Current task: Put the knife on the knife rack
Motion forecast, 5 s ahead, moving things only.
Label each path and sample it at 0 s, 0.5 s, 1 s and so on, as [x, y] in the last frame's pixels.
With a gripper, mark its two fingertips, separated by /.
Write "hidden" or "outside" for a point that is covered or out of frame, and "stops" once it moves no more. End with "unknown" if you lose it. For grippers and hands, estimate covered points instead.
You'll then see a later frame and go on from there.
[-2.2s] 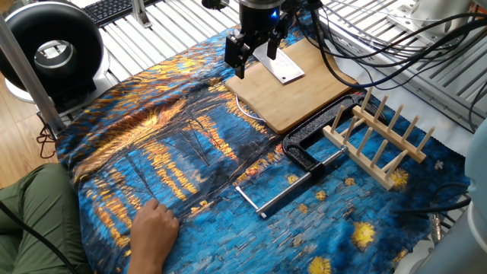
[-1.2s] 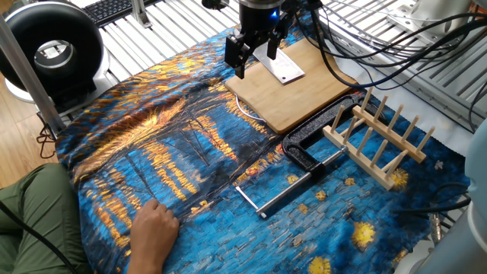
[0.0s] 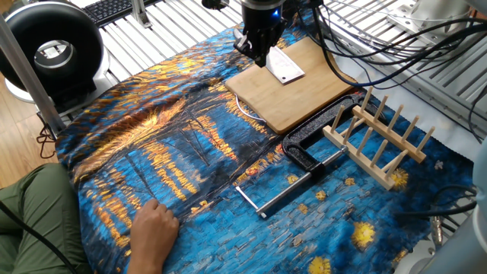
gripper: [261, 65]/[261, 65] [260, 65]/[261, 65] [258, 71]/[258, 71] [257, 68]/[258, 68] [253, 65]/[254, 65] [252, 62]/[252, 62] [247, 63]/[248, 62] [236, 75]/[237, 75] [242, 79]/[243, 78] [242, 78]/[243, 77] [237, 80]/[237, 80]

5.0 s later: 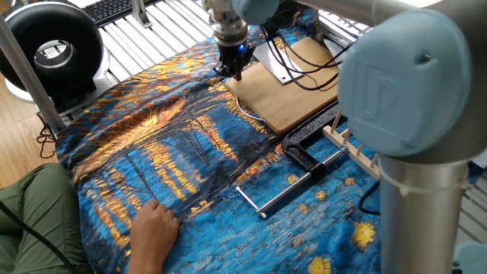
gripper: [237, 80]/[238, 79] [235, 88]/[235, 87] [237, 88]/[237, 88] [231, 90]/[240, 85] [224, 95]/[238, 87] [221, 95]/[237, 85] [220, 94]/[235, 85] [215, 92]/[230, 82] [207, 89]/[223, 79] [209, 90]/[225, 79] [211, 91]/[227, 81]

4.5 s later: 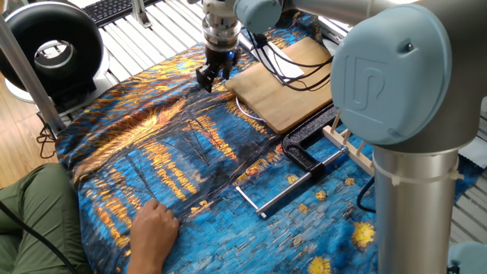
gripper: [208, 90]/[224, 79] [212, 92]/[228, 81] [205, 87]/[221, 75] [205, 85]/[221, 73] [213, 70]/[230, 58] [224, 52]/[228, 50] [231, 44]/[231, 44] [232, 41]/[232, 41] [236, 39]/[237, 39] [231, 35]/[237, 31] [224, 34]/[231, 28]

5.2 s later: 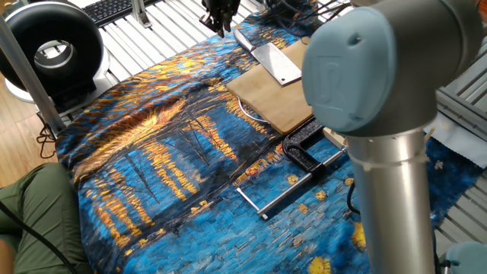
gripper: [220, 37]/[227, 31] [219, 38]/[228, 30] [219, 37]/[230, 27] [219, 37]/[230, 27] [216, 37]/[228, 27] [217, 38]/[227, 29] [218, 37]/[226, 31] [212, 38]/[224, 28] [218, 41]/[231, 31] [225, 42]/[237, 32] [227, 40]/[238, 29]

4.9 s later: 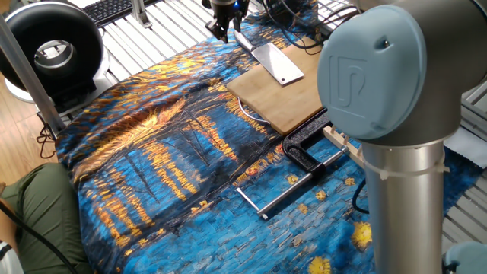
gripper: [225, 41]/[237, 31] [231, 37]/[242, 24] [234, 35]/[245, 22] [242, 33]/[254, 18] [243, 34]/[256, 20] [240, 37]/[254, 24] [239, 44]/[252, 30] [241, 48]/[254, 35] [246, 51]/[258, 38] [247, 56]/[260, 43] [248, 58]/[261, 45]

